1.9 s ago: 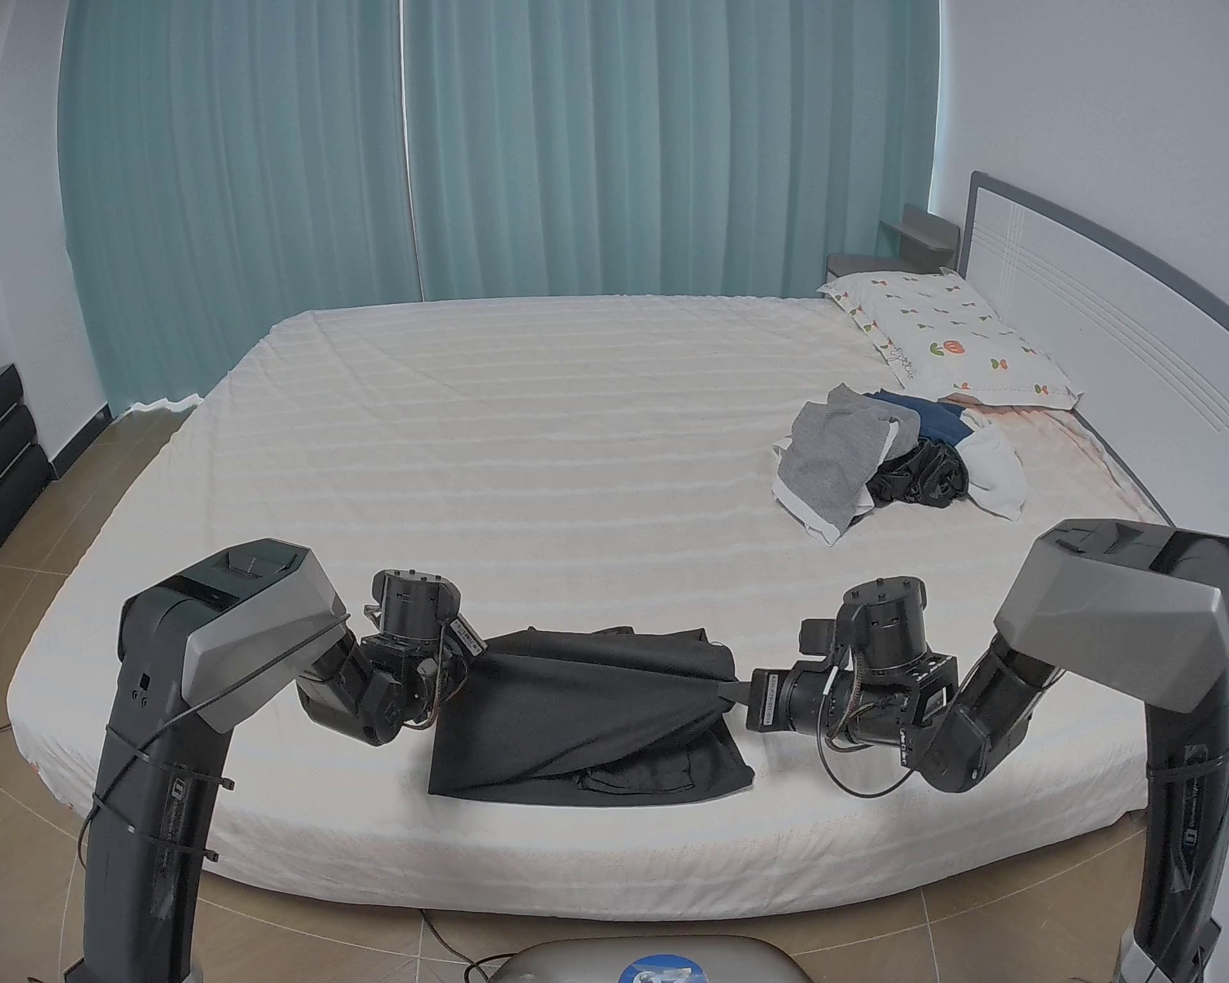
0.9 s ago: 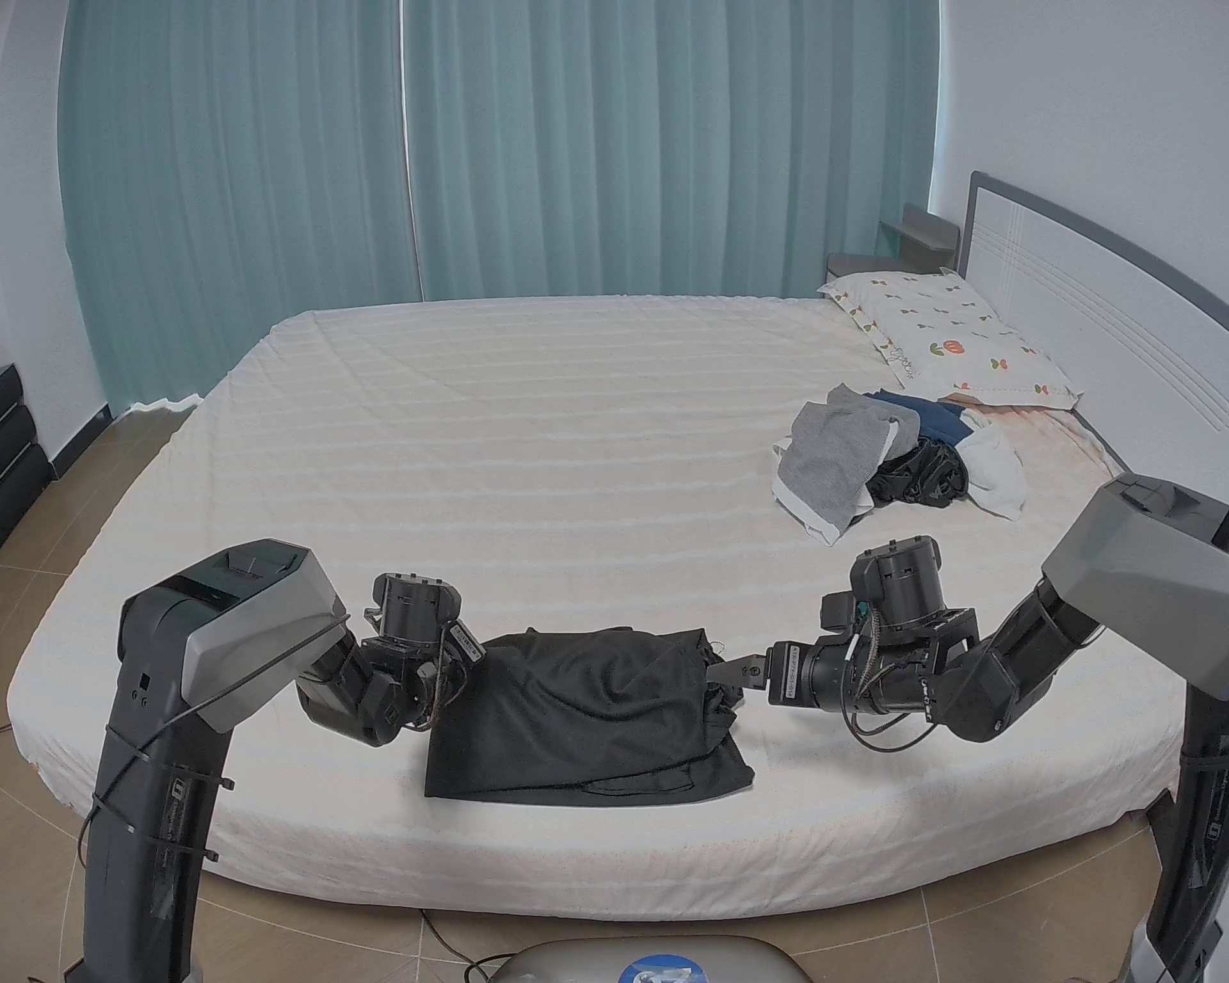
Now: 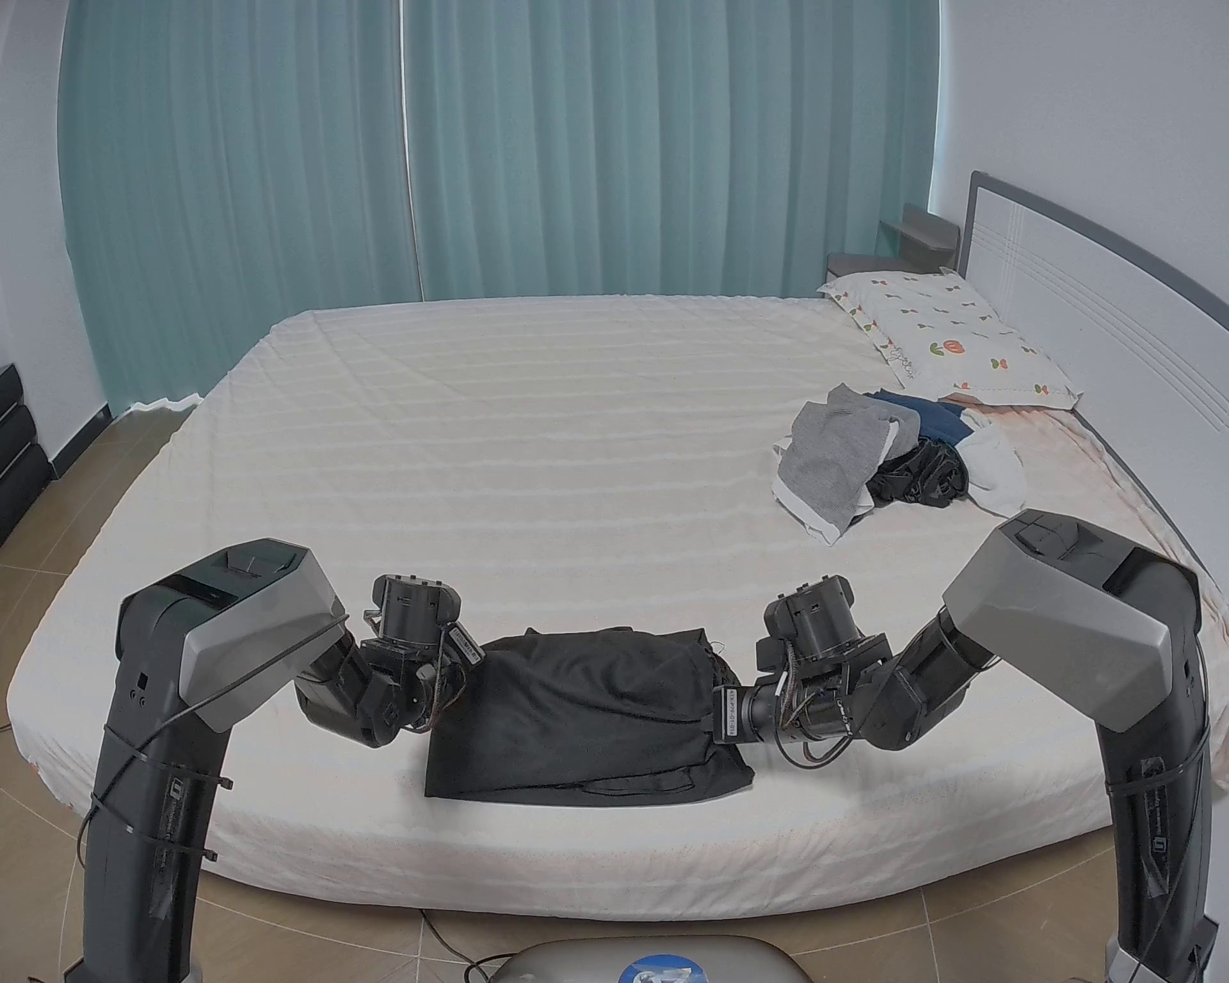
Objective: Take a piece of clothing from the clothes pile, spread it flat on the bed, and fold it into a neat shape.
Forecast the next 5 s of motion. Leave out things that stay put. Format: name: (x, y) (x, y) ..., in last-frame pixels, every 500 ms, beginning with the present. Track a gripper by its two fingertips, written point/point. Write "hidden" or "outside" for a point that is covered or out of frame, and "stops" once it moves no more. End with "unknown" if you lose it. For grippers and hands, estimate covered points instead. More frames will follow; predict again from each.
black trousers: (584, 718) (592, 720) (588, 718) (588, 718) (588, 718) (588, 736) (587, 759) (586, 776) stops
robot's left gripper: (448, 656)/(452, 653) (448, 659)/(452, 655) (446, 657)/(452, 653) (397, 651)/(456, 601) (383, 629)/(441, 576) (377, 631)/(433, 577) (378, 634)/(434, 581) (379, 637)/(435, 585) (384, 654)/(441, 603) (387, 655)/(445, 605) (399, 663)/(458, 613)
robot's right gripper: (706, 714)/(714, 715) (737, 739)/(741, 739) (695, 727)/(771, 728) (715, 661)/(789, 679) (706, 640)/(775, 675) (697, 639)/(762, 680) (681, 643)/(745, 683) (708, 686)/(712, 688) (729, 661)/(732, 663) (739, 652)/(742, 654) (738, 676)/(743, 678)

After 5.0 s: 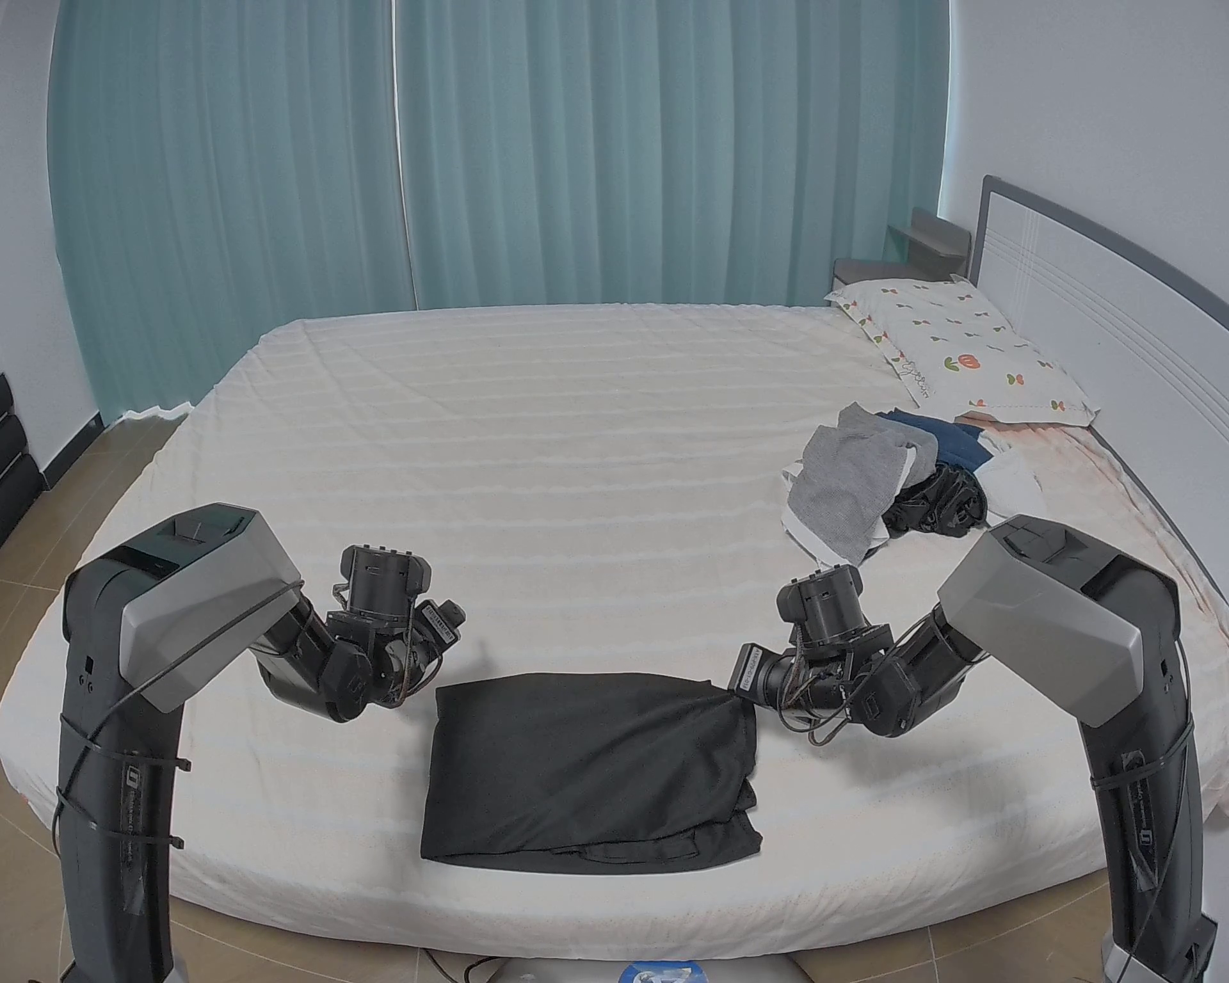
black trousers: (590, 774) (590, 774) (590, 774) (590, 774) (590, 765) (590, 756) (590, 748) stops
robot's left gripper: (399, 663)/(458, 613) (399, 663)/(458, 614) (396, 661)/(455, 612) (395, 662)/(455, 613) (394, 665)/(453, 616) (413, 700)/(476, 658) (421, 721)/(489, 696) (437, 742)/(506, 722) (455, 741)/(487, 732) (467, 737)/(473, 735) (470, 736)/(476, 735)
robot's right gripper: (738, 676)/(743, 678) (707, 615)/(778, 646) (630, 668)/(706, 694) (631, 737)/(710, 755) (680, 702)/(761, 724) (784, 646)/(840, 694) (812, 701)/(854, 748) (811, 722)/(854, 768) stops

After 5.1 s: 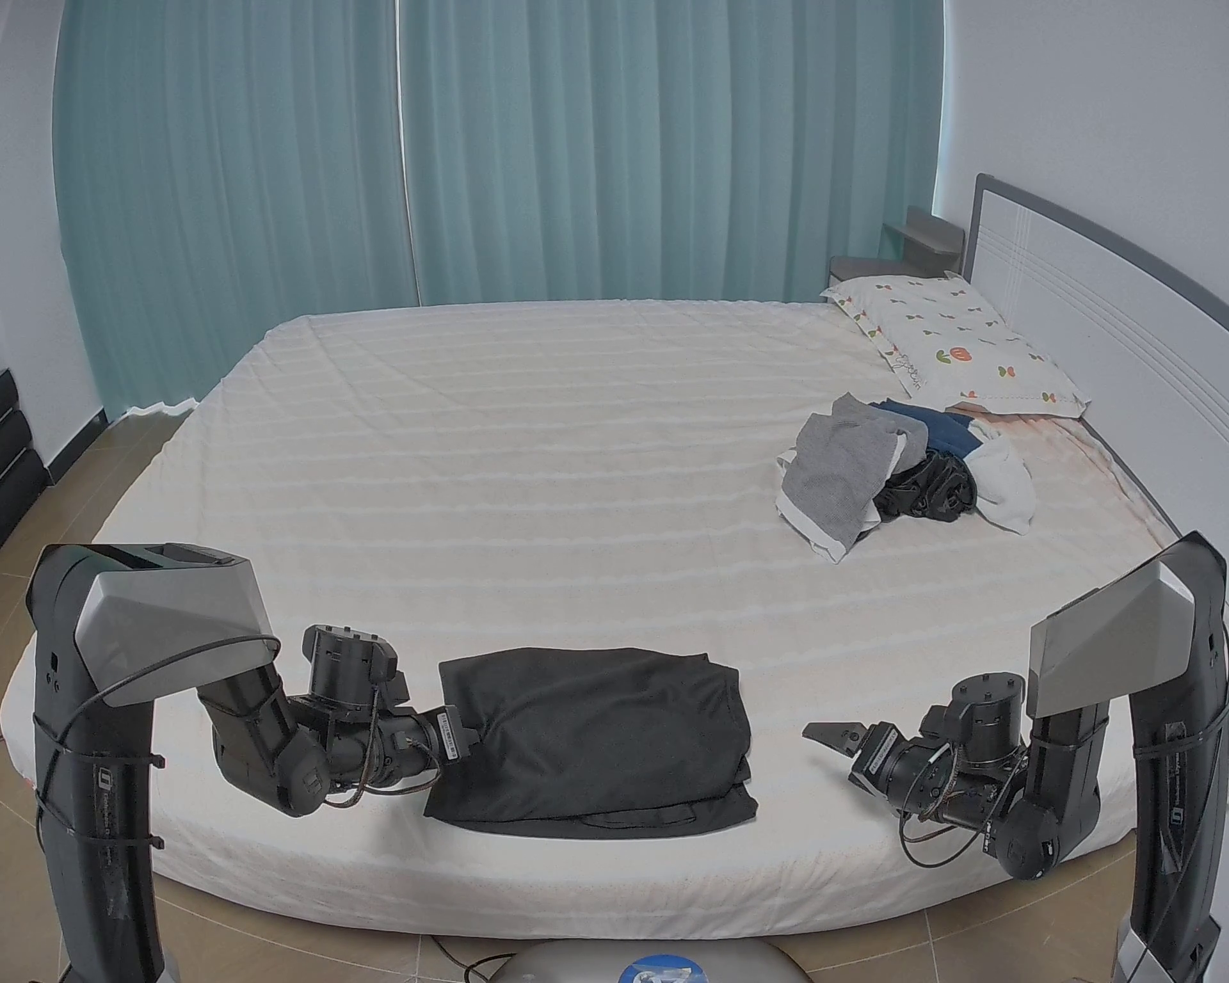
black trousers: (590, 745) (614, 747) (618, 749) (618, 752) stops
robot's left gripper: (471, 736)/(476, 735) (470, 737)/(476, 736) (470, 738)/(476, 736) (469, 740)/(475, 738) (468, 748)/(473, 747) (443, 746)/(509, 735) (440, 713)/(505, 685) (475, 683)/(480, 680) (459, 680)/(463, 678) (408, 688)/(477, 654) (313, 614)/(386, 570)
robot's right gripper: (811, 723)/(854, 769) (811, 723)/(854, 769) (811, 723)/(854, 769) (811, 724)/(854, 769) (811, 724)/(854, 769) (810, 724)/(854, 769) (811, 724)/(854, 769) (811, 724)/(854, 770) (811, 723)/(854, 769) (823, 700)/(867, 743) (900, 649)/(952, 680)

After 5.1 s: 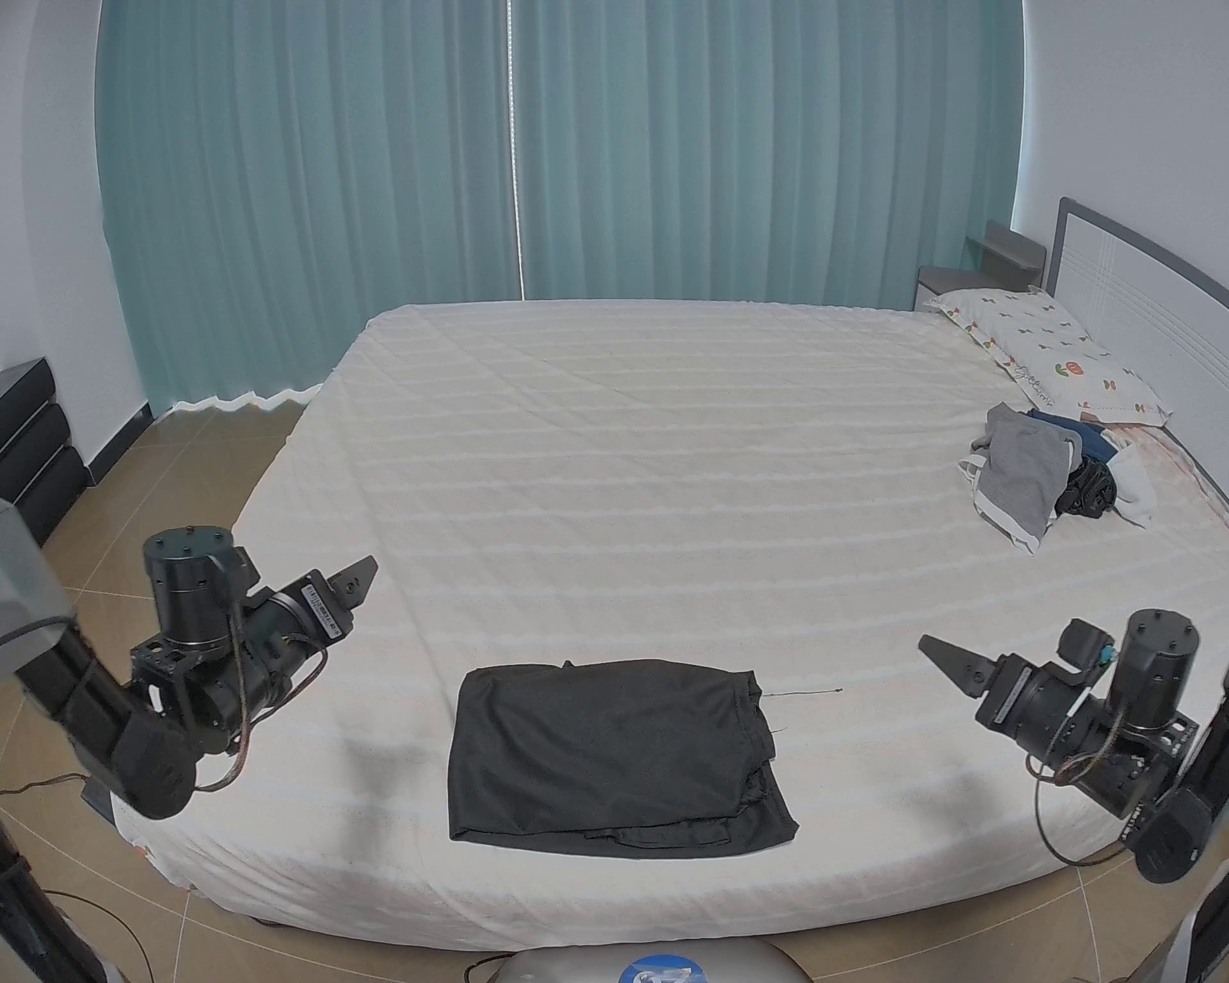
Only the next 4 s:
robot's left gripper: (294, 607)/(370, 564) (191, 607)/(273, 568) (87, 659)/(171, 632) outside/(73, 727) outside/(38, 798) outside/(54, 812) (30, 805)/(111, 838) (41, 811)/(117, 842) (65, 822)/(155, 874)
robot's right gripper: (928, 636)/(982, 664) (1038, 706)/(1099, 699) (1105, 821)/(1173, 775) (1132, 841)/(1202, 788) (1168, 813)/outside (1141, 840)/(1213, 785) (1135, 847)/(1204, 795) stops

